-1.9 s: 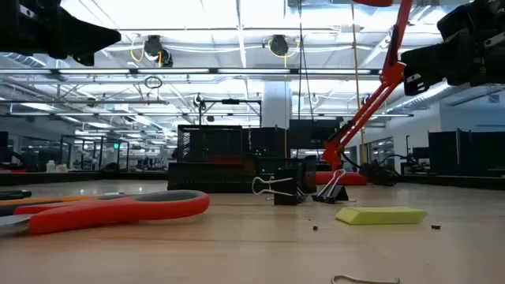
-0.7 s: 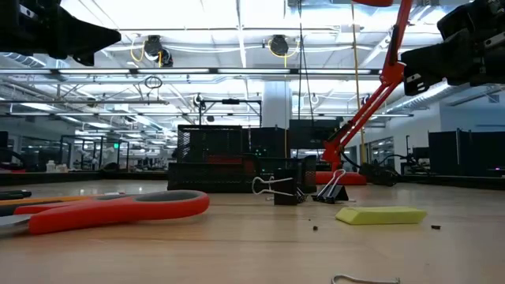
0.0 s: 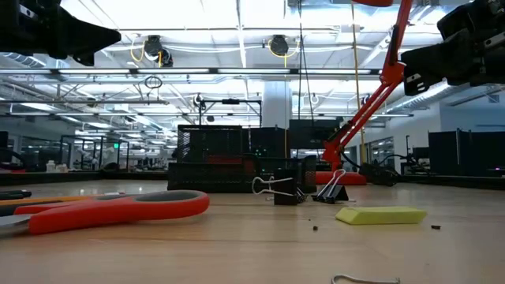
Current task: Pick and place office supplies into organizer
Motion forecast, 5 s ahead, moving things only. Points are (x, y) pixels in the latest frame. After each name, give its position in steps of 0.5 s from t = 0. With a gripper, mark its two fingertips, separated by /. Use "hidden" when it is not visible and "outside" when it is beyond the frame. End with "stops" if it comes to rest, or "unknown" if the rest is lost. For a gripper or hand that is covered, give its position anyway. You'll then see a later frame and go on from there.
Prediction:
robot's left gripper: (120, 37)/(119, 36) (120, 37)/(119, 36) (120, 37)/(119, 36) (120, 37)/(119, 36) (120, 37)/(119, 36) (120, 37)/(119, 36) (120, 26)/(119, 25) (117, 11)/(115, 10) (116, 9)/(115, 8) (116, 9)/(115, 8) (118, 13)/(117, 12)
robot's right gripper: (404, 54)/(404, 54) (404, 54)/(404, 55) (404, 54)/(404, 55) (404, 54)/(404, 55) (404, 54)/(404, 55) (404, 54)/(404, 54) (404, 53)/(404, 53) (406, 49)/(405, 49) (413, 51)/(409, 53) (400, 22)/(382, 36) outside

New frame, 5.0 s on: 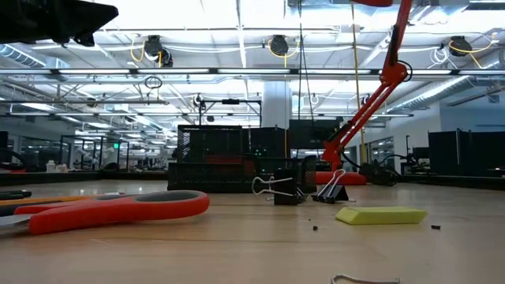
robot's left gripper: (118, 13)/(117, 12) (124, 28)/(123, 27) (124, 30)/(123, 29) (124, 32)/(124, 31) (124, 36)/(124, 36) (125, 42)/(124, 41) (124, 48)/(124, 47) stops
robot's right gripper: outside outside outside outside outside outside outside outside outside outside (485, 134)/(485, 134)

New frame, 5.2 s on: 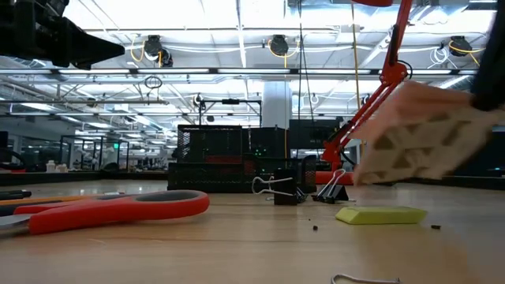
orange sticky note pad: (425, 133) (348, 102) (288, 104) (278, 122) (273, 133) (274, 150) (275, 164) (275, 179) (275, 180) stops
robot's right gripper: (443, 103)/(443, 103) (363, 79)/(363, 79) (301, 84)/(301, 84) (296, 102)/(296, 102) (290, 126)/(290, 126) (288, 137)/(288, 137) (288, 150)/(288, 150) (287, 157)/(287, 151) (251, 95)/(251, 94) (302, 31)/(302, 31) (358, 37)/(358, 37)

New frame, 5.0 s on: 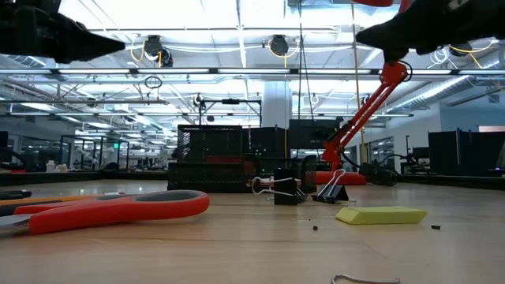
robot's left gripper: (125, 46)/(124, 46) (132, 60)/(131, 59) (155, 61)/(154, 61) (109, 86)/(107, 85) (97, 121)/(95, 110) (100, 149)/(106, 134) (75, 202)/(78, 197) (94, 212)/(96, 213) (96, 221)/(101, 232) (99, 224)/(99, 229) (106, 225)/(105, 226)
robot's right gripper: (358, 37)/(358, 37) (377, 52)/(377, 52) stops

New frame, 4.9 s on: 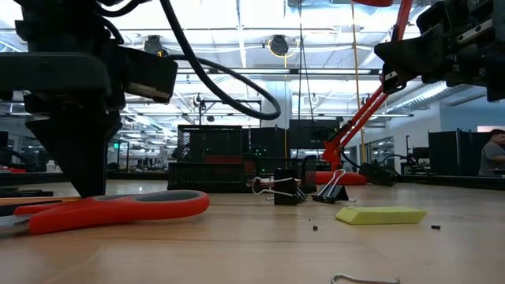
yellow pencil: (54, 200) (96, 183) (201, 69) (249, 59) (246, 99) (233, 128) (230, 134) (228, 137) stops
robot's left gripper: (104, 225)/(103, 227) (174, 171)/(173, 172) (244, 33)/(244, 33) (280, 19)/(280, 19) (272, 69)/(272, 69) (252, 107)/(252, 107) (250, 110)/(251, 110) (248, 113)/(251, 111) (199, 70)/(198, 62) (72, 117)/(70, 110) (26, 159)/(18, 159)

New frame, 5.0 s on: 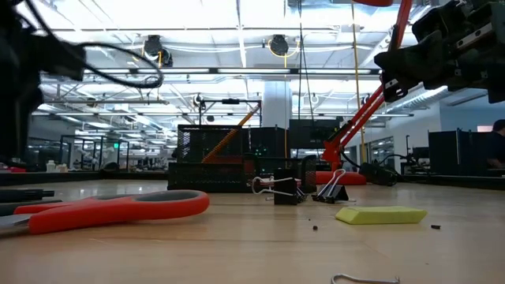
yellow pencil: hidden hidden hidden hidden (54, 188) (61, 188) stops
robot's left gripper: (26, 159)/(18, 159) outside outside outside (63, 165)/(63, 165) (115, 95)/(114, 94) (111, 172)/(109, 172) (98, 191)/(91, 195) (104, 194)/(97, 197) (106, 196)/(100, 198) (113, 196)/(112, 196)
robot's right gripper: (375, 60)/(375, 60) (375, 60)/(375, 60) (375, 60)/(375, 60) (375, 60)/(375, 60) (375, 60)/(375, 60) (375, 61)/(375, 61) (369, 66)/(369, 66) stops

